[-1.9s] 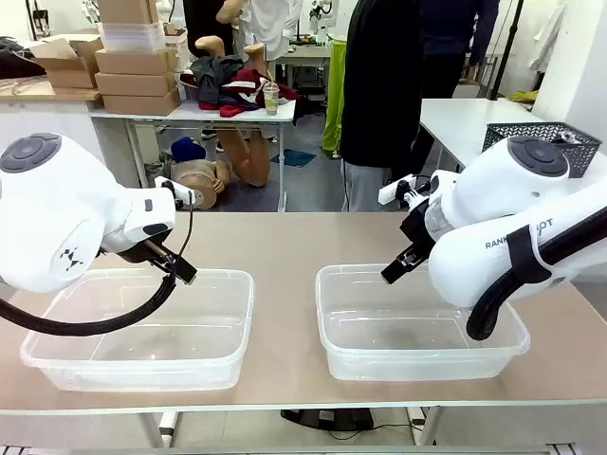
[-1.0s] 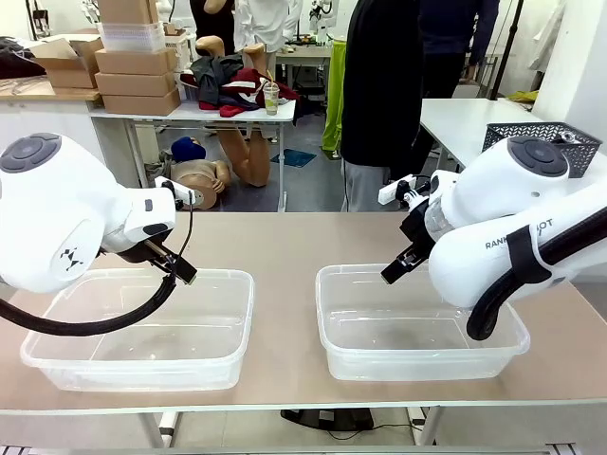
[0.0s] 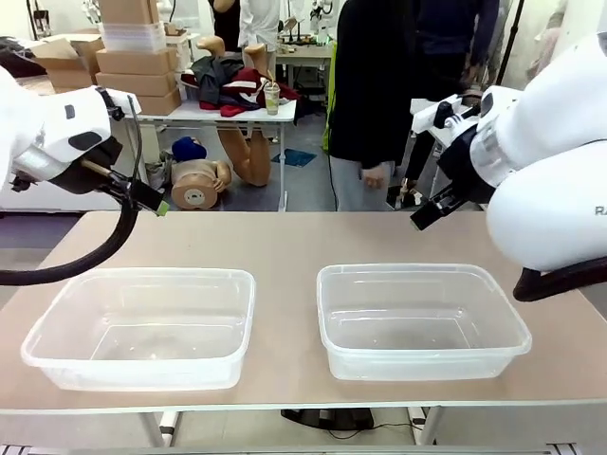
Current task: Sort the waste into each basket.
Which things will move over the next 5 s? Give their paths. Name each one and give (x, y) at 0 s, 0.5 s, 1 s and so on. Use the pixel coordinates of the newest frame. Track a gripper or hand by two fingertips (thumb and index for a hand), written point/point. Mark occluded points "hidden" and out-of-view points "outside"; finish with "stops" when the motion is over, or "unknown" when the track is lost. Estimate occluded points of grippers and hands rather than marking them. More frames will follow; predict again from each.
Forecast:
crushed red can: hidden hidden hidden (456, 214) (455, 216) hidden hidden (467, 226) (466, 225) hidden hidden
crushed dark blue can: hidden hidden hidden (507, 237) (503, 239) (511, 238) (514, 234) (503, 229) (496, 224) (492, 216) (487, 209)
hand on the left: (382, 183)/(377, 190) (349, 188)/(345, 196) (317, 193)/(314, 203) (311, 197)/(308, 208) (347, 200)/(341, 210) outside outside outside outside outside (461, 198)/(450, 212)
robot's left gripper: (160, 210)/(123, 195) (187, 188)/(173, 197) (104, 132)/(132, 182) (105, 132)/(131, 183) (103, 136)/(129, 186) (28, 250)/(18, 281) (8, 265)/outside (48, 277)/outside (52, 280)/outside (69, 311)/(21, 310) (73, 326)/(26, 323)
robot's right gripper: (451, 197)/(414, 221) (424, 202)/(391, 192) (424, 189)/(413, 140) (423, 197)/(405, 153) (425, 197)/(407, 154) (298, 280)/(253, 255) (283, 295)/(235, 275) (282, 332)/(228, 322) (282, 327)/(228, 319) (273, 326)/(221, 318) (270, 329)/(222, 325)

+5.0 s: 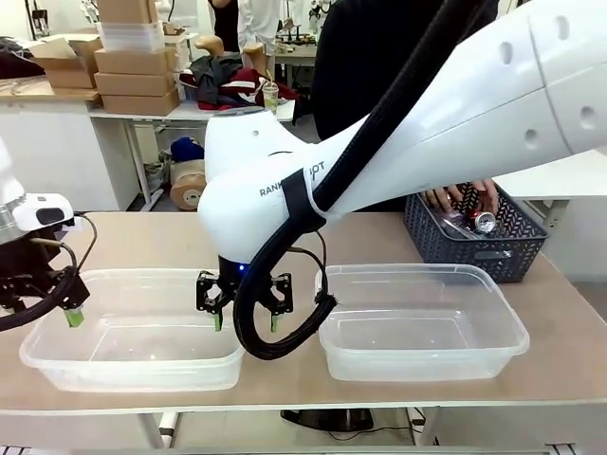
clear plastic bin: (138, 328) (138, 328) (138, 328) (137, 326) (162, 278) (172, 274) (205, 276) (279, 272) (297, 260) (314, 247) (316, 250)
crushed red can: hidden (459, 201) (459, 201) (464, 206) (463, 219) (453, 205) (454, 205) (458, 207) (465, 202) (471, 197) hidden
crushed red can: (481, 217) (478, 204) (477, 199) (482, 204) (476, 212) (472, 207) (476, 206) (476, 203) (483, 200) (489, 197) (467, 206)
hand on the left: (461, 198)/(450, 212) (467, 205)/(457, 221) (460, 196)/(451, 213) (466, 206)/(458, 222) (462, 203)/(458, 214) (449, 199)/(438, 204) (450, 205)/(439, 210) (449, 205)/(433, 207) outside outside outside
hand on the right: (480, 192)/(492, 212) (478, 192)/(485, 210) (476, 192)/(486, 214) (477, 191)/(494, 210) (467, 201)/(478, 212) (458, 192)/(475, 213) (466, 195)/(490, 212) (463, 192)/(481, 215) (475, 188)/(492, 204) (487, 185)/(503, 192) outside
robot's left gripper: (73, 326)/(26, 323) (56, 336)/(45, 335) (55, 336)/(44, 336) (51, 335)/(48, 336) (73, 274)/(69, 275) (77, 284)/(73, 285) (117, 286)/(114, 287) (191, 282)/(187, 282) (226, 255)/(223, 255) (221, 247)/(218, 247) (223, 249)/(219, 249)
robot's right gripper: (270, 329)/(222, 325) (270, 320)/(235, 320) (254, 321)/(245, 321) (249, 319)/(246, 319) (275, 278)/(272, 278) (279, 269)/(275, 269) (315, 257)/(312, 257) (392, 262)/(388, 261) (423, 253)/(420, 252) (415, 245)/(412, 244) (417, 248)/(414, 247)

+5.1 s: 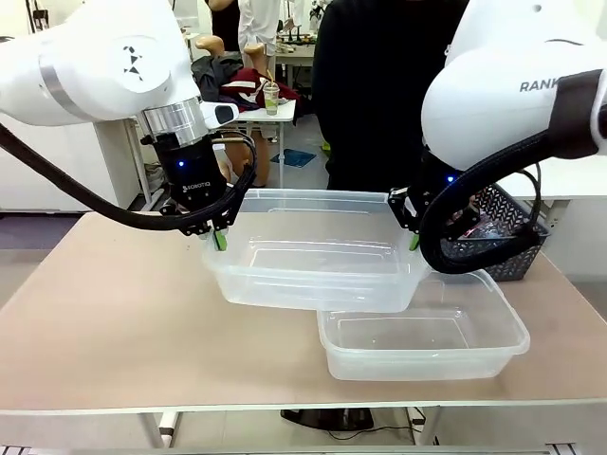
crushed red can: hidden hidden (327, 212) (341, 238) (346, 251) (347, 260) (349, 270) stops
crushed red can: (461, 209) (459, 218) (458, 219) (456, 217) (403, 232) (338, 252) (272, 272) (270, 272) (267, 273) (264, 273) (259, 272)
hand on the left: outside (423, 171)/(415, 181) (345, 198)/(318, 199) (393, 166)/(390, 178) (387, 162)/(386, 177) (366, 167)/(363, 181) (345, 171)/(340, 186) (337, 171)/(321, 187) (329, 171)/(302, 187) (309, 173)/(289, 189) (282, 177)/(279, 191)

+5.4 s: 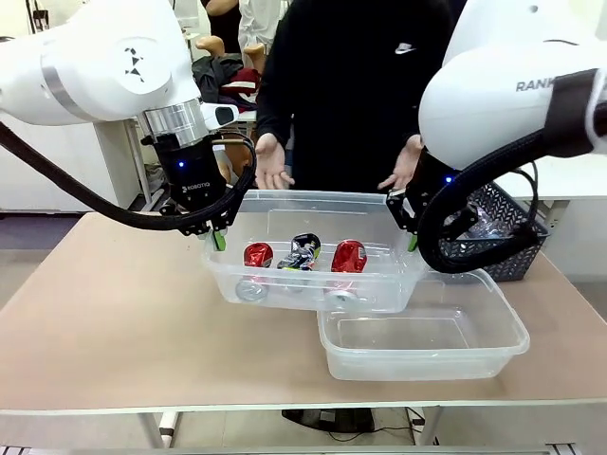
clear plastic bin: (315, 250) (308, 233) (302, 215) (301, 208) (301, 203) (303, 192) (300, 191) (293, 191) (285, 191) (234, 181) (156, 209)
crushed red can: (346, 271) (337, 253) (329, 233) (326, 226) (326, 221) (325, 209) (322, 206) (315, 205) (308, 204) (234, 198) (165, 207)
crushed red can: (255, 272) (252, 253) (251, 233) (251, 226) (253, 221) (258, 210) (257, 208) (251, 209) (244, 208) (212, 182) (146, 214)
crushed dark blue can: (300, 262) (298, 249) (292, 234) (290, 227) (291, 222) (294, 211) (292, 208) (285, 208) (277, 208) (225, 189) (156, 210)
hand on the left: (260, 179)/(271, 193) (243, 163)/(254, 193) (235, 166)/(246, 199) (233, 165)/(245, 202) (240, 155)/(253, 196) (246, 146)/(260, 188) (241, 149)/(258, 187) (234, 150)/(252, 187) outside (173, 156)/(182, 169) (155, 168)/(150, 187)
hand on the right: (418, 142)/(381, 187) (397, 154)/(370, 194) (380, 162)/(358, 200) (374, 165)/(352, 203) (373, 158)/(350, 200) (367, 151)/(347, 191) (360, 151)/(342, 188) (352, 152)/(337, 187) (345, 152)/(330, 187) outside outside
robot's left gripper: (222, 249)/(219, 249) (222, 213)/(219, 214) (224, 207)/(221, 208) (223, 208)/(221, 208) (231, 201)/(215, 204) (236, 159)/(199, 171) (241, 154)/(200, 169) (241, 153)/(200, 168) (268, 168)/(224, 185) (357, 274)/(296, 282) (352, 265)/(292, 274)
robot's right gripper: (417, 248)/(413, 248) (388, 208)/(385, 208) (383, 202)/(380, 202) (383, 204)/(381, 203) (404, 197)/(369, 189) (405, 163)/(371, 148) (412, 174)/(372, 156) (412, 169)/(371, 152) (424, 180)/(381, 168) (511, 216)/(463, 213) (502, 215)/(455, 213)

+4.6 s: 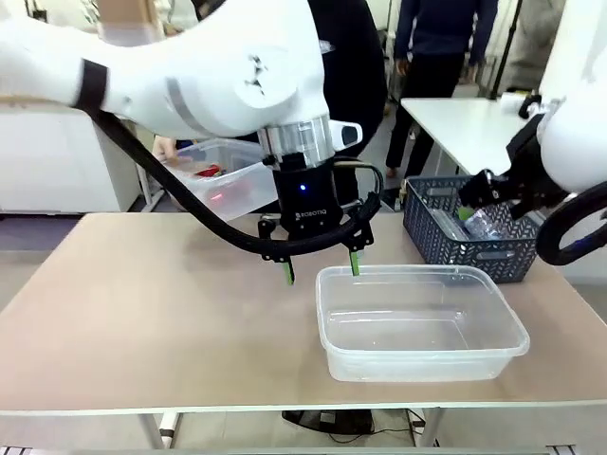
clear plastic bin: (222, 179) (140, 216) (107, 231) stops
clear plastic bin: (420, 321) (420, 321) (420, 321) (420, 321) (420, 321) (420, 321) (420, 321) (420, 321) (416, 318) (407, 315) (377, 293)
crushed red can: (216, 196) (152, 209) (126, 214) stops
crushed red can: (204, 175) (132, 224) (103, 243) stops
crushed dark blue can: (212, 184) (142, 217) (113, 230) stops
clear bottle with pink label and blue cap: (485, 229) (485, 229) (485, 229) (485, 229) (483, 229) (478, 224) (471, 214) (468, 215) (472, 226) (476, 230) (478, 231)
clear plastic bottle: (453, 230) (453, 230) (453, 230) (453, 230) (453, 230) (455, 230) (460, 230) (463, 230) (466, 228) (475, 202) (471, 204)
hand on the left: (173, 156)/(182, 169) (151, 171)/(142, 191) (166, 181)/(161, 199) outside (406, 185)/(398, 197) (468, 213)/(459, 229) (470, 192)/(460, 218) (475, 196)/(455, 227) (477, 206)/(466, 220) (478, 215)/(469, 234) (470, 216)/(460, 233)
hand on the right: outside (345, 161)/(353, 176) (344, 161)/(350, 177) (390, 176)/(404, 184) (471, 199)/(494, 200) (480, 200)/(494, 208) (469, 193)/(484, 212) (461, 182)/(483, 204) (462, 193)/(479, 209) (470, 173)/(492, 180) (468, 175)/(493, 190)
robot's left gripper: (356, 273)/(296, 281) (354, 276)/(294, 283) (376, 385)/(309, 383) (379, 388)/(316, 387) (368, 328)/(304, 333) (344, 328)/(285, 329) (335, 326)/(285, 327) (345, 339)/(314, 341) (333, 331)/(306, 332) (318, 334)/(315, 335) (297, 314)/(294, 314)
robot's right gripper: (510, 216)/(462, 213) (504, 221)/(456, 219) (521, 260)/(473, 258) (521, 319)/(474, 319) (522, 335)/(476, 336) (522, 335)/(475, 336) (522, 336)/(475, 337) (512, 340)/(483, 341) (502, 318)/(478, 318) (486, 308)/(483, 308) (483, 301)/(480, 301)

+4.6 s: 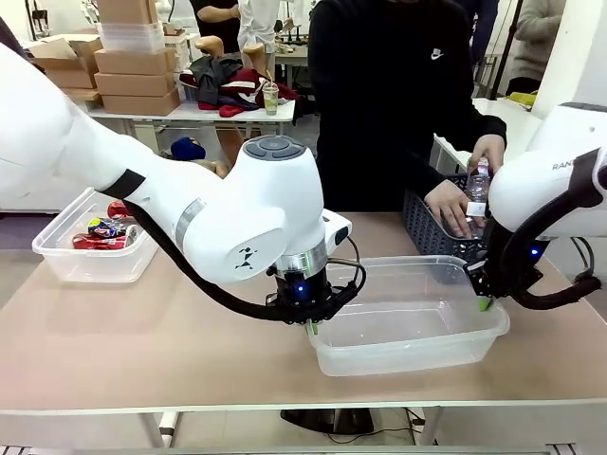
clear plastic bin: (405, 315) (371, 288) (336, 261) (302, 234) (315, 239) stops
clear bottle with pink label and blue cap: (477, 230) (478, 231) (479, 231) (480, 231) (482, 232) (476, 228) hidden hidden (273, 233) stops
clear plastic bottle: (477, 197) (469, 206) (461, 214) (453, 223) (455, 225) (457, 223) (457, 214) (424, 178) (391, 141) (367, 192) (343, 242)
hand on the left: (478, 217)/(469, 237) (469, 216)/(458, 233) (459, 215)/(447, 228) (450, 214)/(435, 224) (453, 215)/(443, 225) (455, 219)/(443, 226) outside outside (403, 116)/(393, 124) (393, 111)/(389, 128) (383, 105)/(385, 131)
hand on the right: (471, 169)/(494, 174) (467, 176)/(493, 193) (463, 183)/(492, 212) (459, 191)/(491, 231) (454, 188)/(468, 210) (461, 197)/(487, 220) (450, 178)/(455, 185) outside outside outside outside
robot's left gripper: (317, 333)/(314, 333) (286, 304)/(284, 304) (220, 234)/(218, 234) (207, 246)/(204, 247) (226, 246)/(223, 246) stops
robot's right gripper: (485, 308)/(482, 308) (480, 293)/(477, 293) (414, 216)/(411, 216) (393, 228)/(390, 228) (406, 237)/(403, 237) stops

